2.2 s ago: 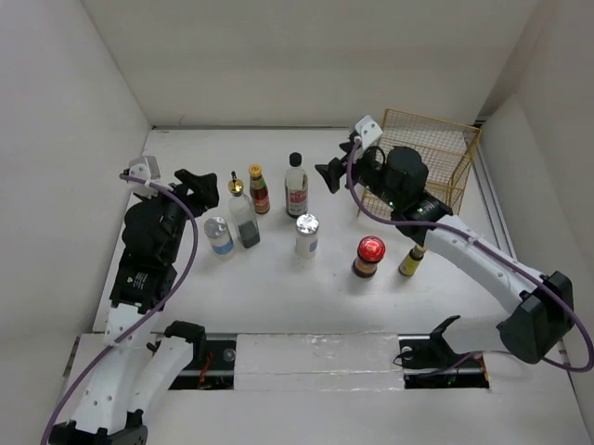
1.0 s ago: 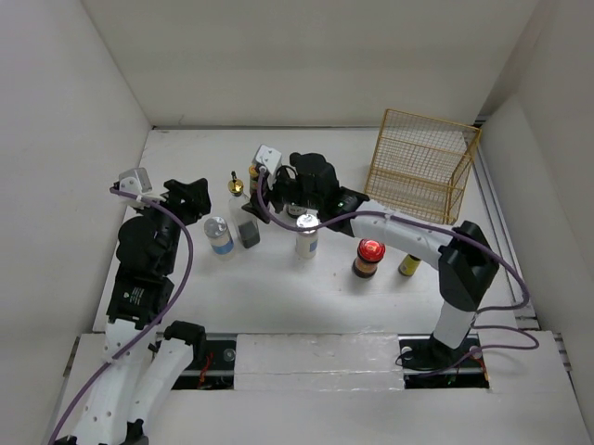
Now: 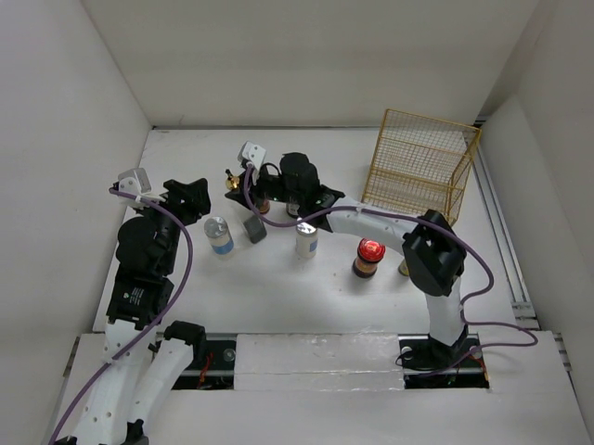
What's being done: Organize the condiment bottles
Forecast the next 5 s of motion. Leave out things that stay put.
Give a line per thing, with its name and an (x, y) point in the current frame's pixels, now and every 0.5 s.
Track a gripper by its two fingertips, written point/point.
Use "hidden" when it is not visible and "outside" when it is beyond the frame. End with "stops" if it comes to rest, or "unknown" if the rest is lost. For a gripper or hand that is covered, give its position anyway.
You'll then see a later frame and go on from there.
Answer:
glass oil bottle with gold spout: (246, 211) (261, 188) (323, 133) (401, 93) (409, 93) (408, 111) (405, 128) (402, 138) stops
robot's right gripper: (225, 194)/(230, 184) (241, 167)/(247, 155) (320, 82)/(331, 73) (399, 43)/(411, 38) (409, 46)/(421, 42) (413, 62)/(424, 59) (406, 88)/(416, 86) (401, 105)/(411, 103) (396, 95)/(424, 89) (312, 202)/(331, 184) (297, 242)/(314, 218)

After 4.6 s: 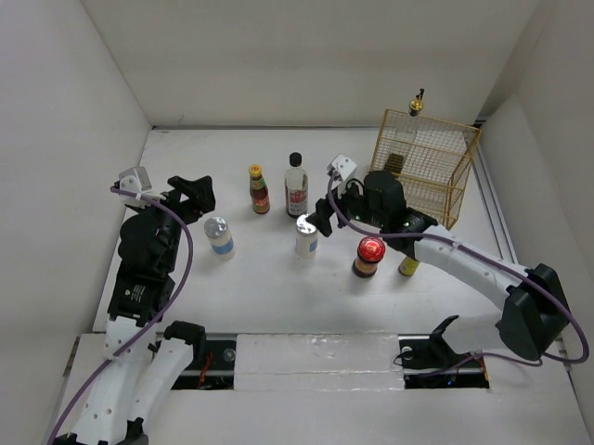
white shaker with silver lid and blue label: (307, 235) (307, 235) (305, 227) (367, 142) (435, 116) (443, 119) (426, 144) (421, 153) stops
robot's right gripper: (305, 218)/(324, 196) (298, 243)/(315, 220) (299, 231)/(312, 217) (364, 140)/(385, 132) (442, 102)/(466, 101) (437, 110)/(458, 109) (423, 129)/(442, 129) (416, 136)/(440, 137) (419, 132)/(425, 132) (297, 177)/(316, 159) (283, 169)/(303, 150)

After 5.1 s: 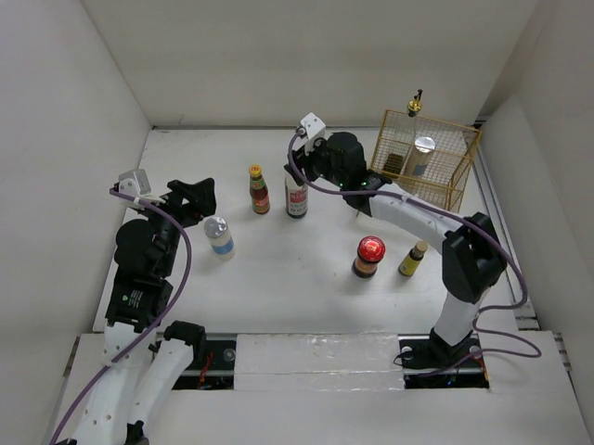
clear bottle with black cap and red label: (296, 188) (308, 184) (446, 120) (473, 131) (476, 115) (472, 119) (462, 134) (453, 147) (448, 154) stops
robot's right gripper: (284, 166)/(299, 153) (303, 158)/(311, 152) (450, 75)/(465, 73) (493, 74)/(508, 74) (488, 68)/(502, 68) (486, 66)/(500, 66) (480, 73)/(493, 73) (460, 118)/(471, 119) (452, 116)/(477, 120) (412, 121)/(417, 121) (361, 220)/(391, 209)

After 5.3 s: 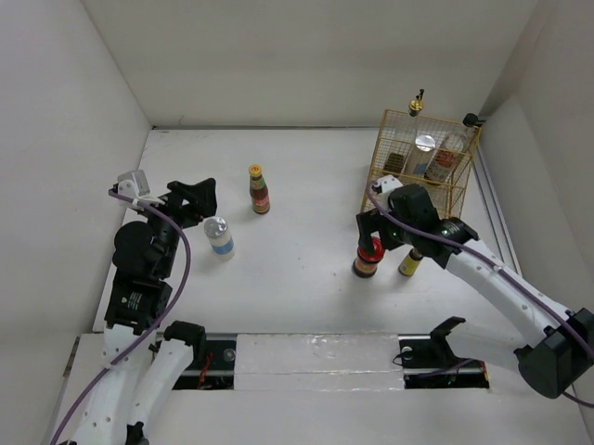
dark jar with red lid: (368, 257) (367, 237) (365, 204) (396, 161) (405, 155) (403, 152) (393, 168) stops
robot's right gripper: (360, 243)/(389, 231) (358, 253)/(380, 243) (357, 193)/(380, 184) (389, 144)/(413, 141) (399, 136)/(423, 134) (397, 134)/(421, 133) (383, 153)/(406, 151) (378, 157)/(403, 155) (345, 137)/(356, 133) (253, 200)/(269, 178) (247, 181)/(254, 173)

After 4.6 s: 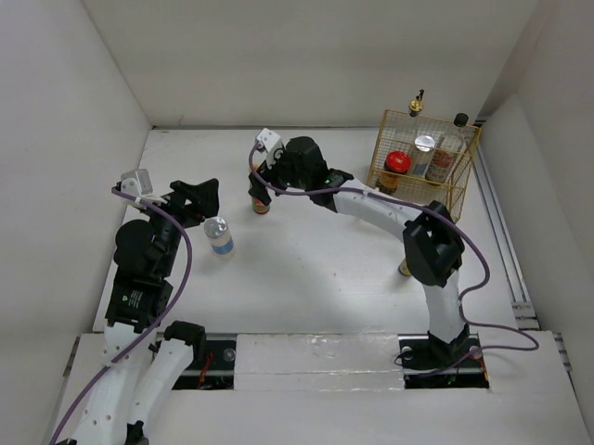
red sauce bottle with yellow cap: (259, 190) (269, 196) (335, 171) (386, 163) (390, 173) (386, 185) stops
robot's right gripper: (249, 192)/(265, 171) (249, 183)/(256, 175) (343, 136)/(354, 129) (393, 147)/(405, 144) (392, 151)/(404, 149) (384, 167)/(396, 166) (378, 165)/(403, 163) (366, 160)/(381, 157) (248, 244)/(261, 219) (212, 244)/(221, 218) (216, 246)/(224, 228)

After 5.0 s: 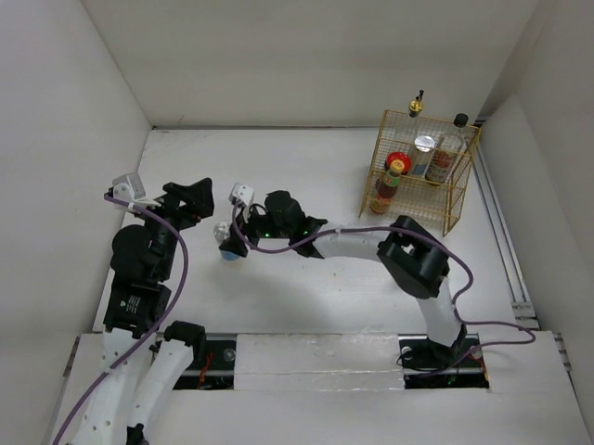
white shaker with silver lid and blue label: (227, 243) (354, 180) (419, 182) (419, 183) (416, 187) (415, 193) stops
small bottle with yellow label: hidden (412, 260) (412, 260) (412, 260) (412, 260) (412, 260) (412, 260) (412, 260) (409, 260) (433, 218) (448, 195)
robot's left gripper: (179, 188)/(208, 178) (180, 188)/(209, 178) (184, 188)/(212, 178) (185, 188)/(214, 178) (187, 187)/(216, 178) (189, 187)/(217, 178) (188, 186)/(217, 178) (188, 185)/(217, 179) (188, 185)/(217, 179) (189, 185)/(217, 179) (194, 184)/(222, 178)
robot's right gripper: (220, 245)/(227, 228) (350, 158)/(371, 148) (410, 170)/(434, 170) (413, 169)/(435, 172) (414, 167)/(435, 172) (407, 183)/(432, 189) (417, 194)/(448, 201) (411, 237)/(433, 242) (412, 245)/(422, 247) (437, 205)/(449, 208) (459, 174)/(470, 179)

